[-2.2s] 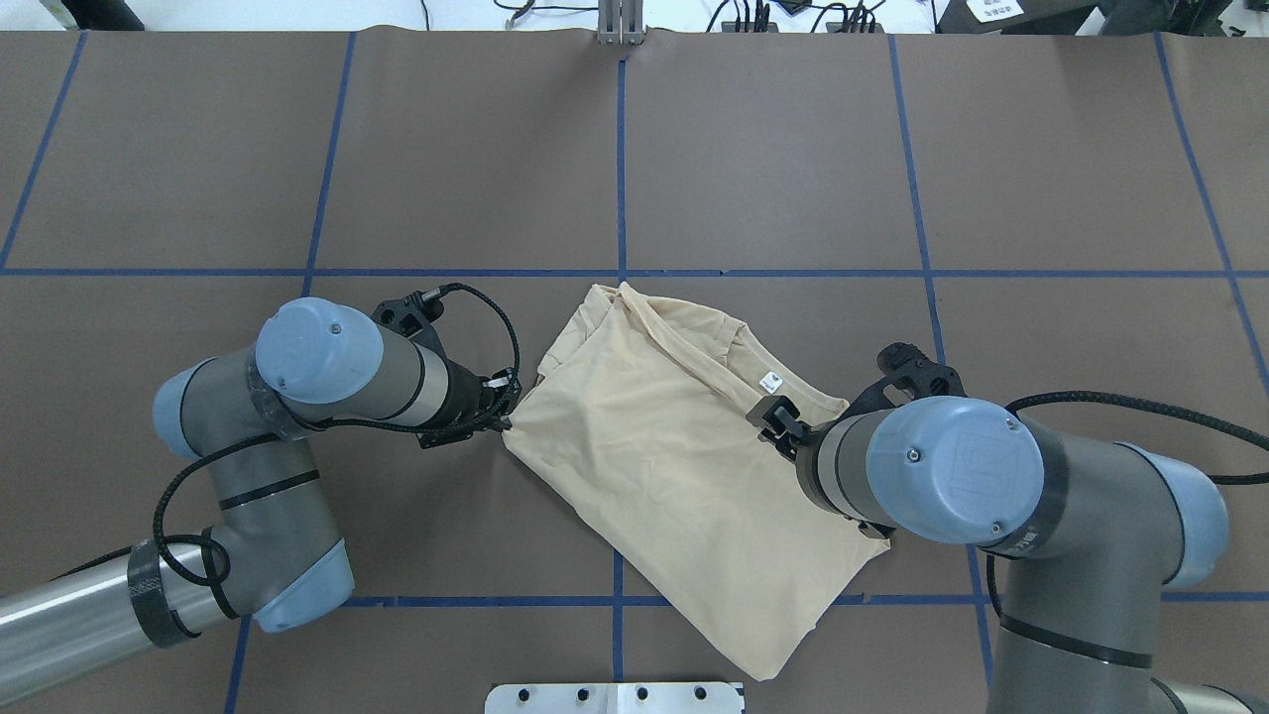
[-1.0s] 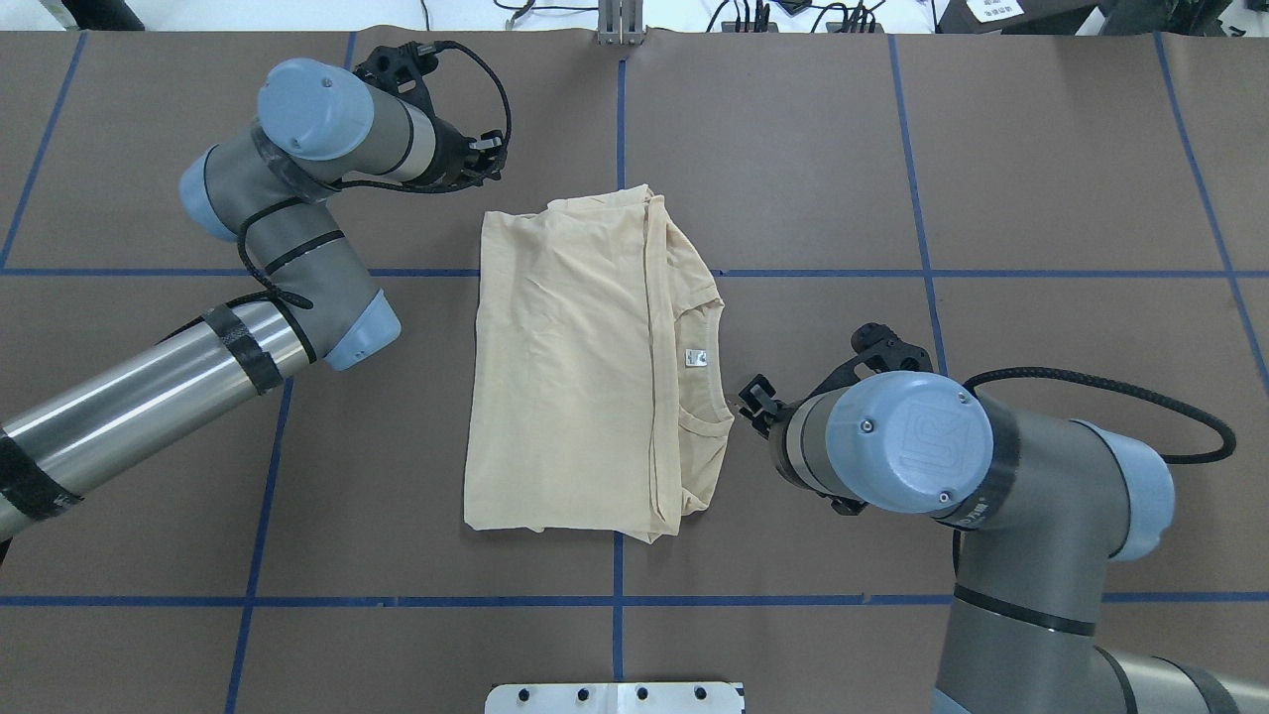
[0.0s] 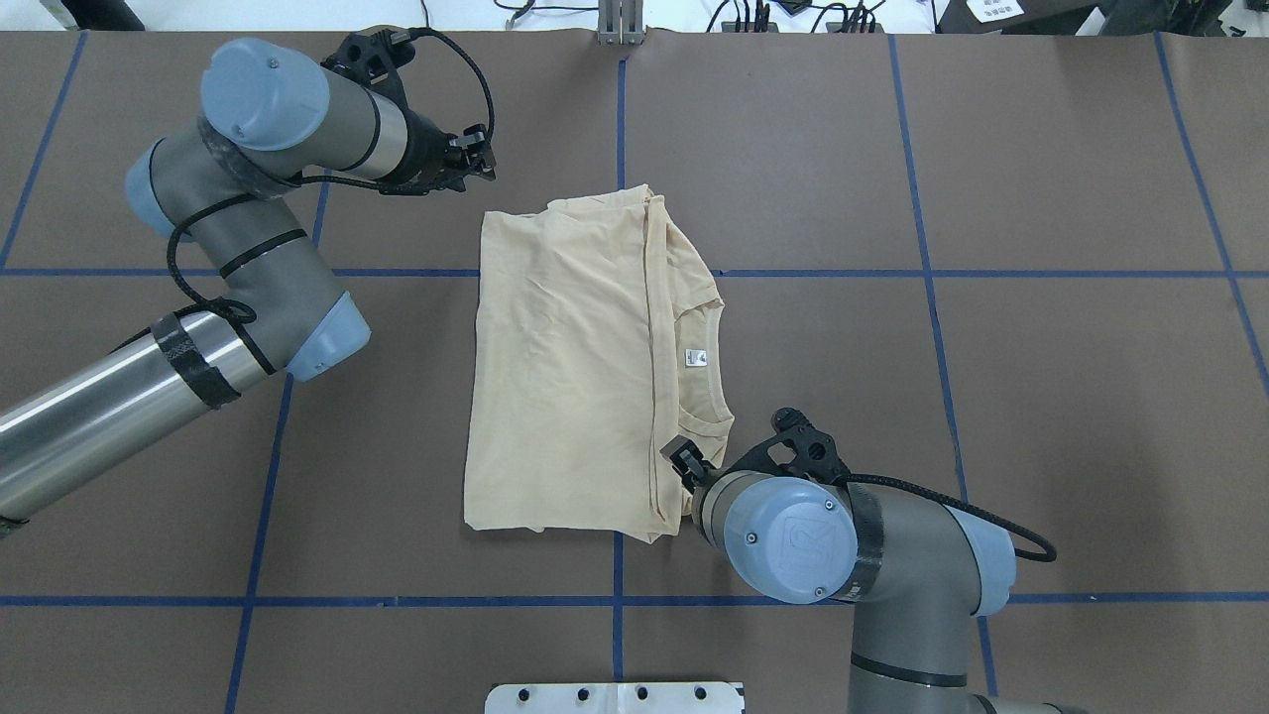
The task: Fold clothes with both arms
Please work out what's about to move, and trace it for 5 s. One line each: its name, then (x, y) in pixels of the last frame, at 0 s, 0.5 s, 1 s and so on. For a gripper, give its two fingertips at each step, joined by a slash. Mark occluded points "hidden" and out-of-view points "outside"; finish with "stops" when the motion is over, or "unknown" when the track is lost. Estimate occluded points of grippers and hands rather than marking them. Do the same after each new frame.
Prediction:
robot's left gripper: (465, 184)/(493, 174) (464, 185)/(491, 174) (463, 185)/(491, 175) (463, 185)/(491, 174) (454, 193)/(482, 182) (437, 314)/(463, 296) (452, 483)/(476, 459) (470, 564)/(494, 540) (492, 567)/(516, 543) (484, 564)/(508, 541) (482, 560)/(505, 538)
robot's right gripper: (683, 465)/(733, 525) (668, 459)/(712, 522) (659, 460)/(699, 518) (668, 475)/(691, 507) (676, 494)/(678, 497) (690, 499)/(692, 501) stops

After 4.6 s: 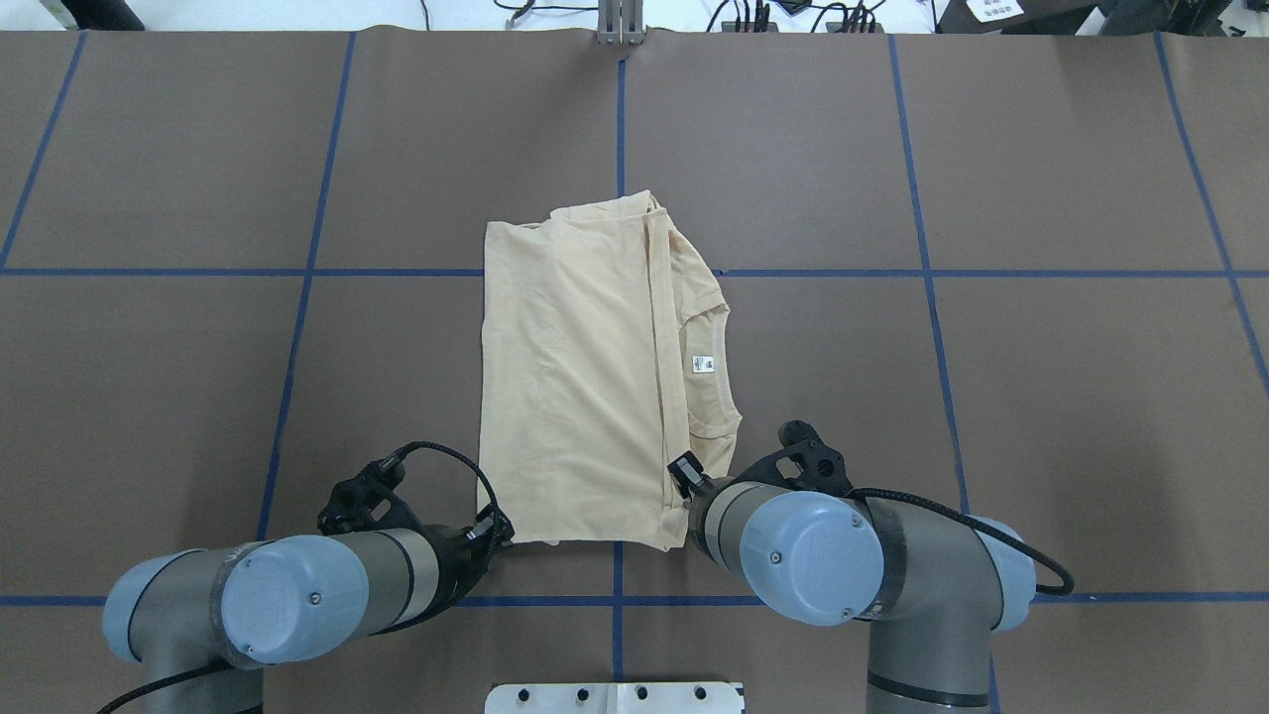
cream t-shirt: (599, 377) (599, 377) (599, 377) (601, 381) (612, 400) (618, 409) (617, 366) (618, 351) (618, 335) stops
robot's left gripper: (484, 564)/(507, 540) (482, 560)/(504, 538) (483, 553)/(502, 534) (492, 541)/(492, 541) (484, 547)/(484, 547) (468, 508)/(468, 508) (471, 369)/(471, 369) (484, 318)/(484, 318) (490, 267)/(492, 266) (449, 208)/(478, 189) (405, 180)/(436, 166)
robot's right gripper: (693, 502)/(694, 505) (692, 502)/(694, 505) (692, 502)/(694, 505) (692, 502)/(694, 505) (703, 523)/(705, 525) (728, 497)/(730, 500) (725, 371)/(727, 374) (697, 306)/(699, 309) (694, 271)/(698, 275) (691, 188)/(731, 225) (754, 160)/(808, 203)

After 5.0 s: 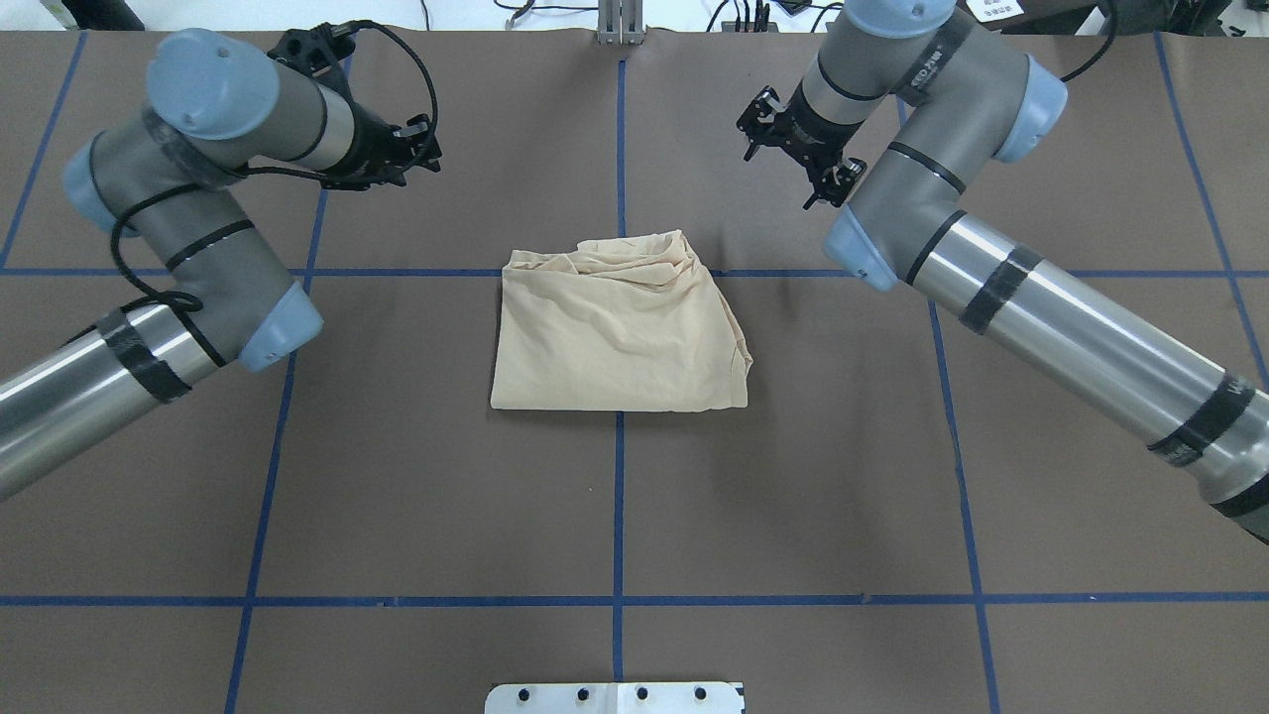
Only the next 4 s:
robot's left gripper: (403, 179)/(435, 166) (226, 160)/(260, 163) outside outside outside stops
robot's right gripper: (755, 160)/(809, 203) (923, 163)/(989, 189) (1206, 209)/outside outside outside outside outside outside outside

